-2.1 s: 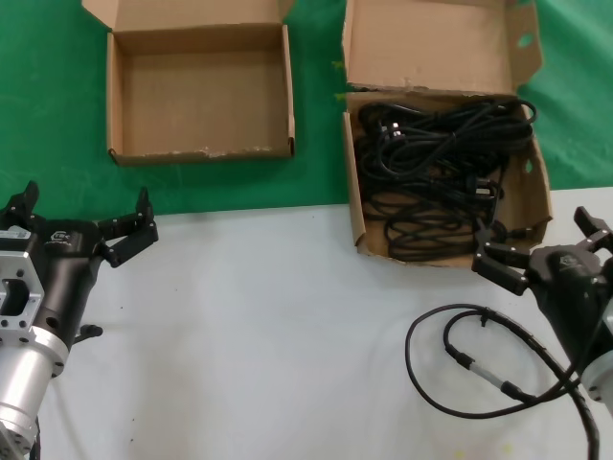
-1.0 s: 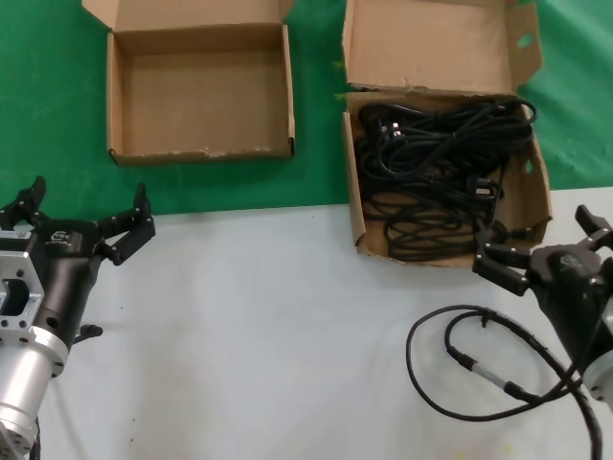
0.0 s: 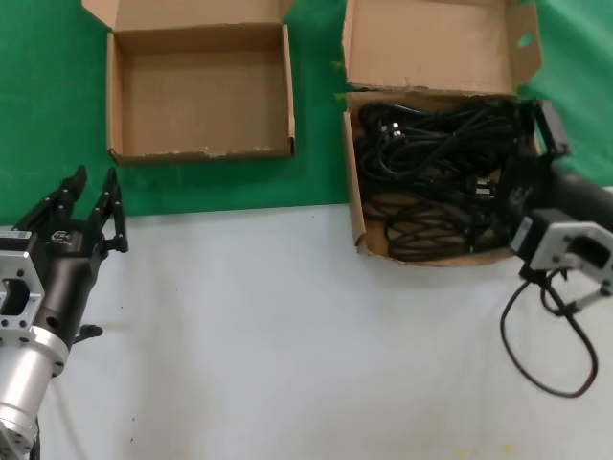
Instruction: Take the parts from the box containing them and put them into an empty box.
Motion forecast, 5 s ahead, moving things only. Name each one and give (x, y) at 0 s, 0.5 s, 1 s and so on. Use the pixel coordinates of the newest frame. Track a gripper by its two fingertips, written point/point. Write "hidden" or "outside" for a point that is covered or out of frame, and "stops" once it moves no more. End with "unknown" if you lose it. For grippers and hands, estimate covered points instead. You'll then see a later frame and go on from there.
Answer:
robot's left gripper: (79, 170)/(112, 171) (91, 169)/(102, 169) stops
robot's right gripper: (448, 207)/(487, 106) (462, 146)/(468, 47) (463, 131)/(461, 35) (458, 156)/(458, 61) (457, 187)/(455, 96) (451, 181)/(447, 93) (450, 166)/(447, 92) (443, 157)/(441, 109) (436, 149)/(435, 129) (430, 141)/(430, 134) (436, 141)/(436, 133)

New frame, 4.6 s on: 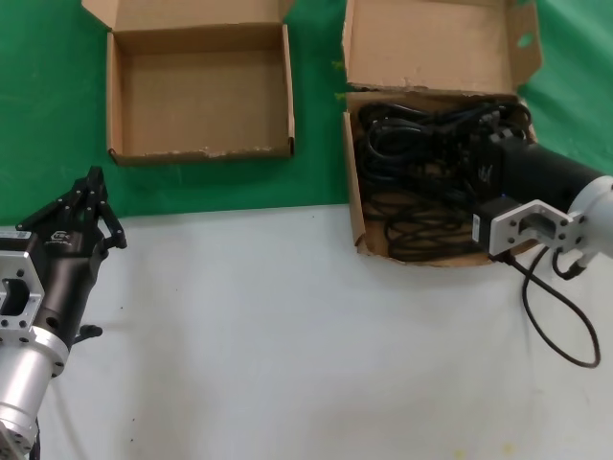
bundled black power cord: (448, 134) (448, 134) (448, 133) (447, 128) (444, 121) (430, 93) (385, 41) (276, 30) (206, 29) (208, 39) (224, 55)
robot's right gripper: (430, 138)/(429, 131) (437, 143)/(437, 136) (440, 149)/(440, 128) (430, 147)/(430, 107) (424, 137)/(424, 107) (425, 125)/(425, 112) (355, 37)/(354, 21) (232, 34)/(231, 18) (187, 44)/(186, 29) (188, 56)/(186, 31) (205, 60)/(205, 11)

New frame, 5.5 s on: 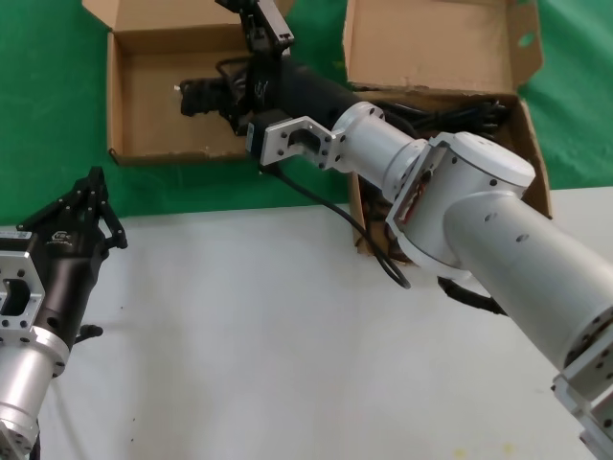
bundled black power cord: (231, 91) (231, 89) (229, 87) (227, 84) (223, 88) (218, 101) (207, 105) (198, 108) stops
robot's right gripper: (212, 90)/(217, 9) (208, 100)/(226, 3) (209, 130)/(231, 32) (217, 102)/outside (216, 100)/(253, 3) (224, 120)/(262, 28) (232, 109)/(267, 13) (224, 68)/outside (250, 34)/outside (308, 54)/outside (330, 67)/outside

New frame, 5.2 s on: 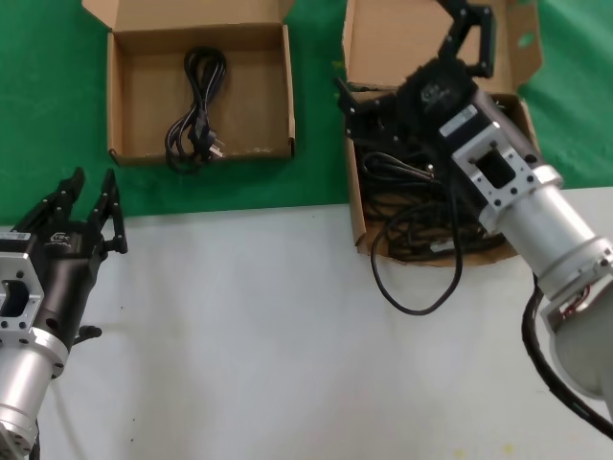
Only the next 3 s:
robot's left gripper: (87, 170)/(103, 171) (67, 175)/(116, 177) (43, 183)/(131, 186) (31, 189)/(136, 192) (27, 193)/(135, 195) stops
robot's right gripper: (341, 81)/outside (373, 117)/(470, 49) (404, 150)/(503, 100) (436, 182)/(535, 148) (468, 212)/(567, 194) (476, 220)/(575, 205) (476, 220)/(575, 205)

